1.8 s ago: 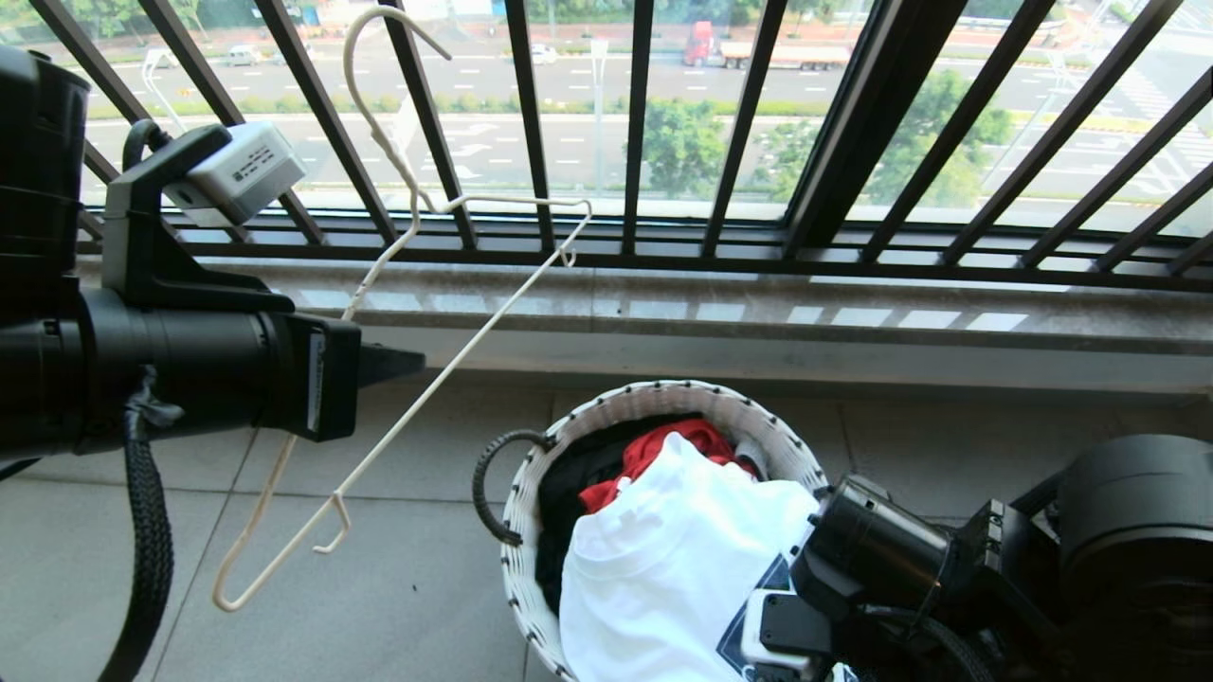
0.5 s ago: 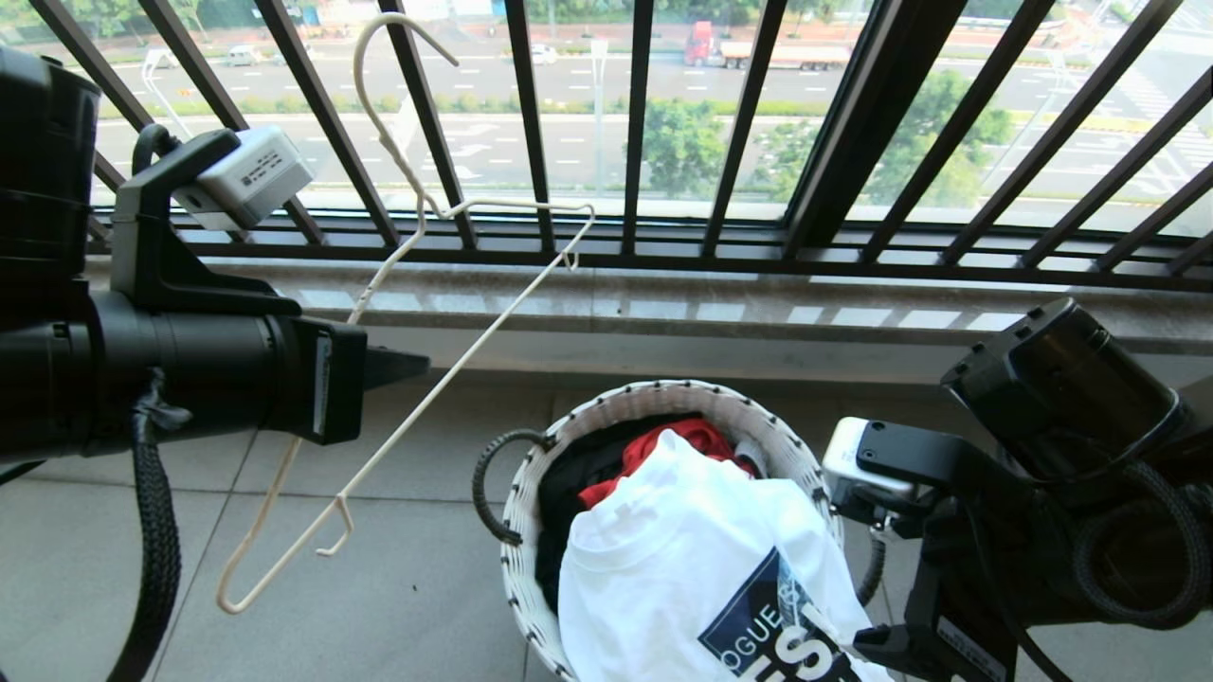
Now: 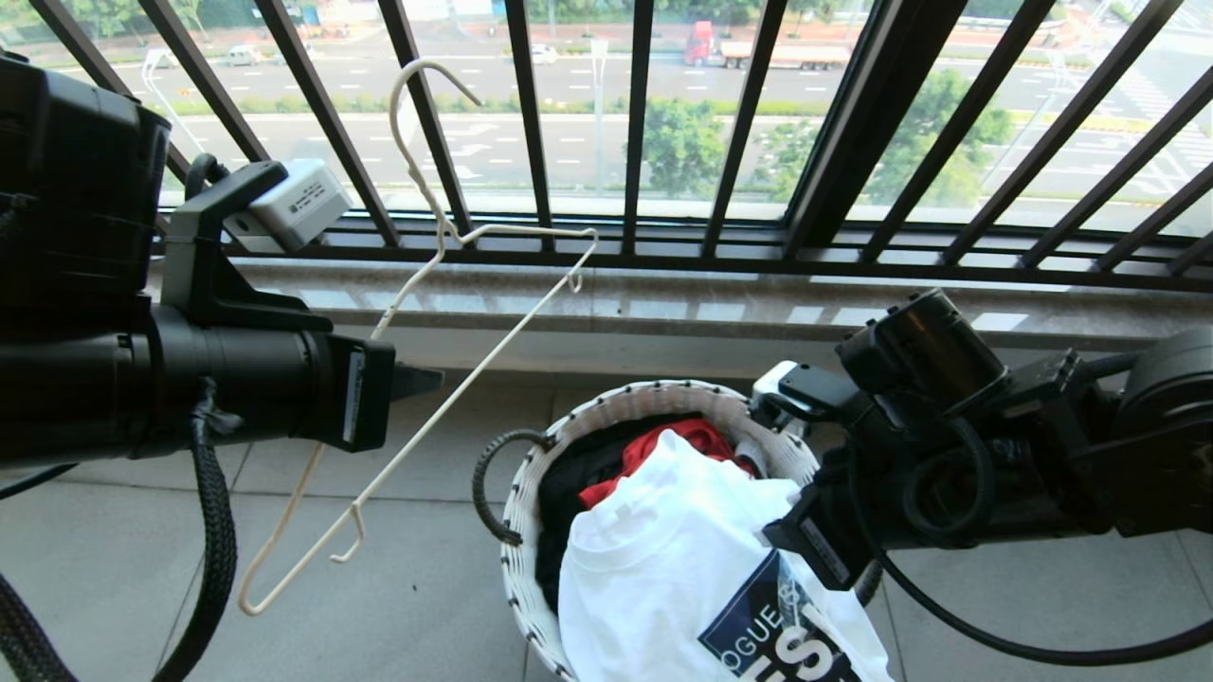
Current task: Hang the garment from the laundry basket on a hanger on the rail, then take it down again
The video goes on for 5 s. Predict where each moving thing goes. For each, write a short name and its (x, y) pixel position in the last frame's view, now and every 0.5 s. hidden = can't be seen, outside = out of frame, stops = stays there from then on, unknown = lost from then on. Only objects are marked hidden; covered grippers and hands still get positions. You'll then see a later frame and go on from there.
cream wire hanger: (419, 356) (430, 370) (442, 388) (431, 378) (417, 364) (408, 352) stops
white printed T-shirt: (709, 587) (709, 587) (709, 587) (709, 587) (709, 587) (709, 587) (709, 585) (707, 585) (705, 599) (705, 618) (705, 613)
robot's left gripper: (414, 375) (424, 385) (433, 404) (419, 391) (410, 384) (400, 377) stops
robot's right gripper: (795, 525) (734, 456) (702, 462) (681, 449) (684, 472) (683, 503) (681, 501) (662, 493) (637, 536) (668, 609) (679, 600)

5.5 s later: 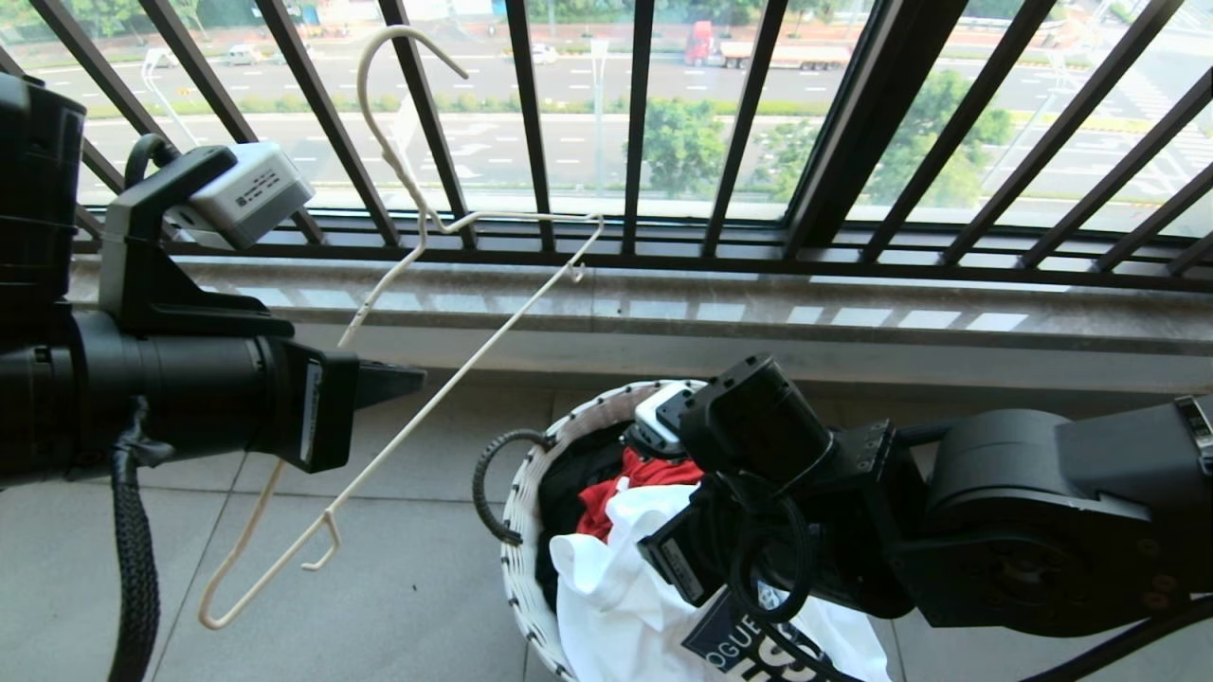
robot's right gripper: (686, 528) (693, 503) (680, 505) (670, 519) (668, 537) (698, 536) (681, 508) (664, 524) (680, 535) (705, 531) (733, 533)

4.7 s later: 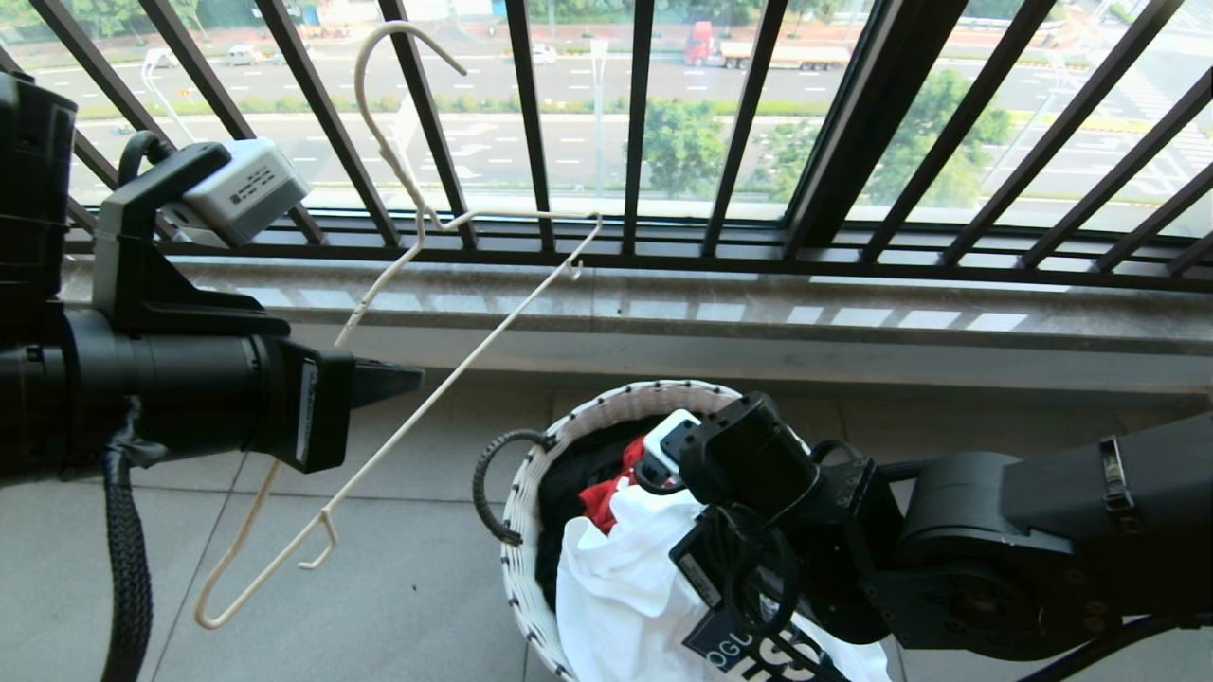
cream wire hanger: (400, 345) (400, 345) (404, 349) (420, 380) (436, 411) (420, 421) (410, 418) stops
robot's left gripper: (389, 374) (390, 375) (394, 378) (424, 419) (435, 433) (413, 439) (406, 437) (405, 440) stops
robot's right gripper: (713, 528) (742, 540) (784, 565) (818, 501) (793, 495) (740, 505) (719, 488) (705, 488) (711, 494) (717, 467) (725, 443)

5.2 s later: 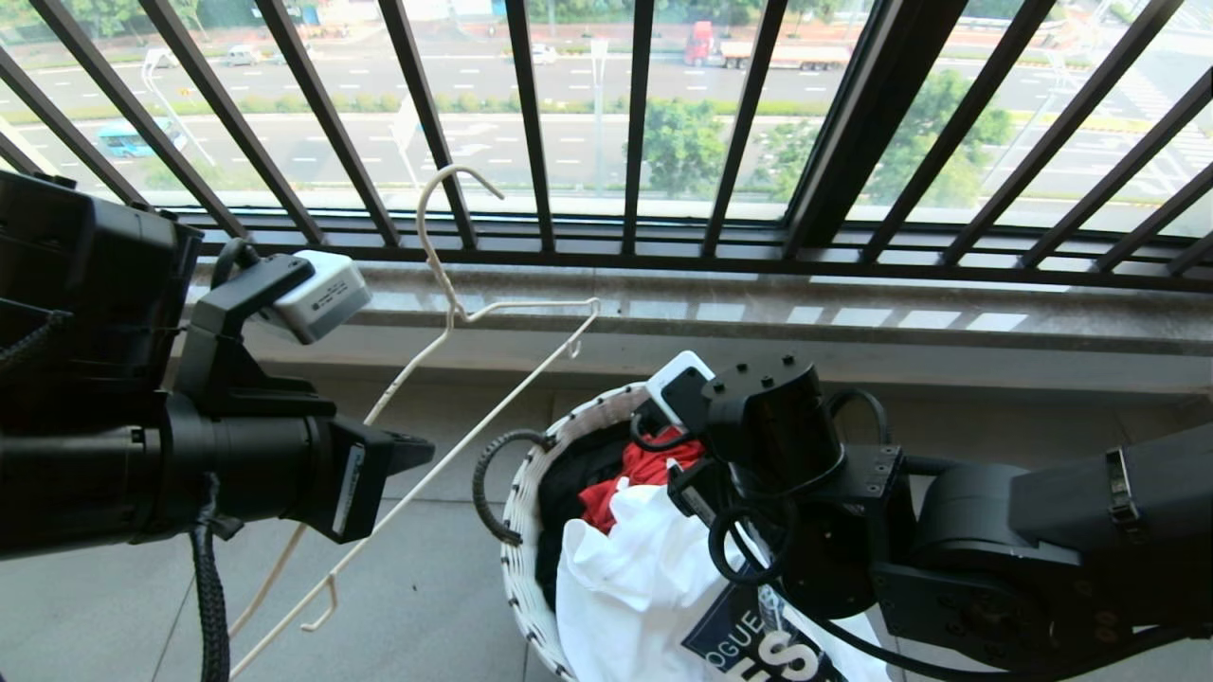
robot's right gripper: (725, 444) (705, 476) (687, 487) (690, 493) (714, 482) (727, 474) (718, 482) (704, 480) (705, 485) (707, 480) (710, 456)

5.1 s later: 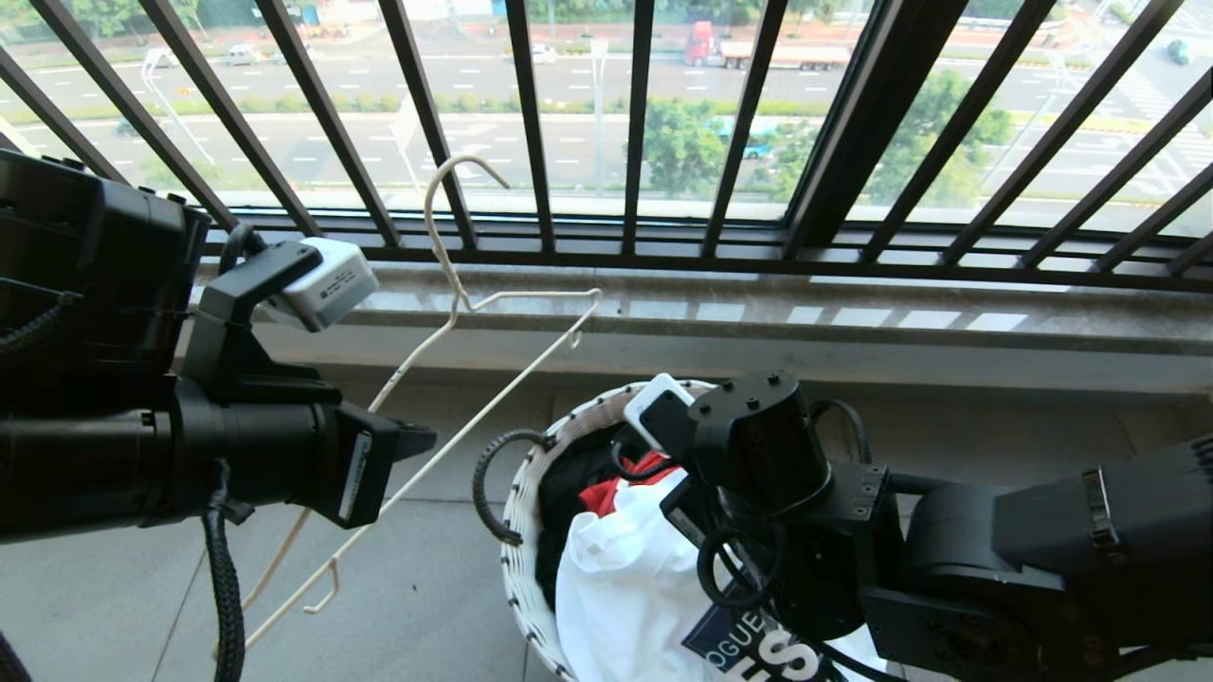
cream wire hanger: (415, 415) (416, 417) (417, 420) (416, 429) (414, 435) (413, 437) (414, 438) (415, 439) (415, 438) (414, 436) (417, 428)
robot's right gripper: (708, 459) (713, 476) (719, 481) (713, 486) (703, 498) (708, 473) (704, 467) (707, 473) (709, 478) (711, 475) (724, 452)

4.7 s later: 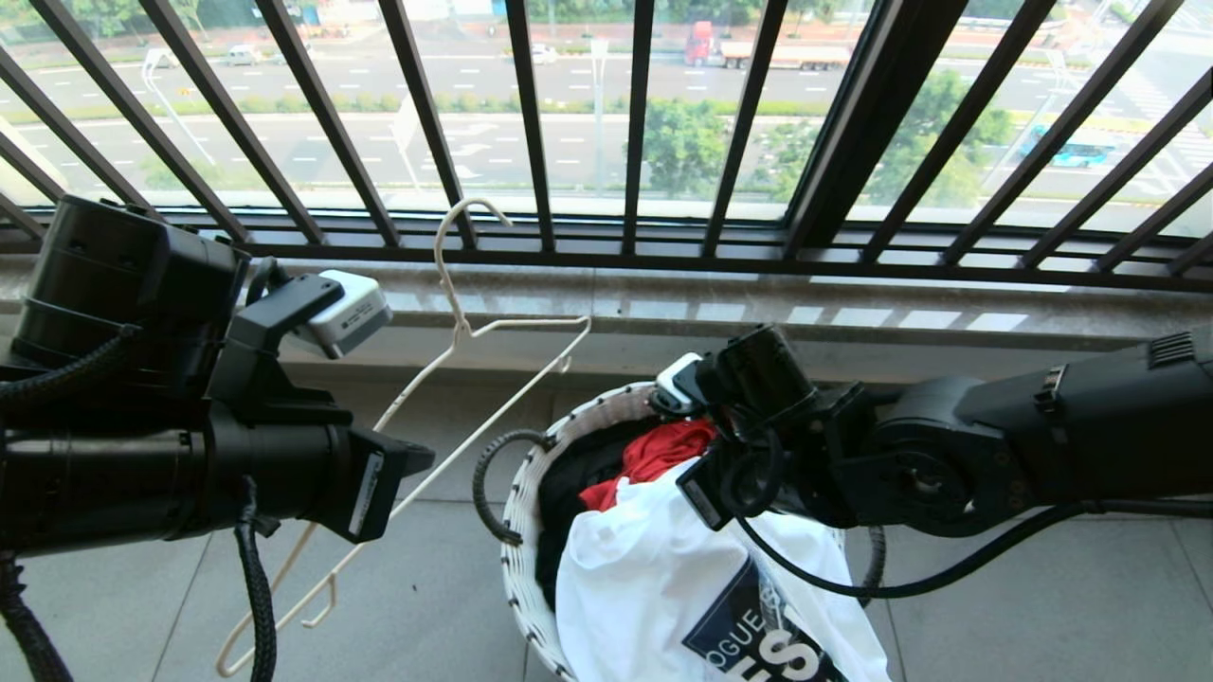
cream wire hanger: (413, 436) (419, 425) (424, 414) (430, 383) (412, 346) (383, 308) (343, 270) (309, 237) (289, 216) (279, 205) (272, 198)
robot's left gripper: (410, 454) (409, 455) (413, 452) (436, 399) (403, 354) (385, 338) (319, 295) (285, 276) (262, 263) (249, 255) (241, 250)
robot's right gripper: (714, 469) (725, 448) (707, 446) (653, 441) (613, 481) (637, 490) (647, 460) (660, 450) (656, 439) (679, 430) (671, 430)

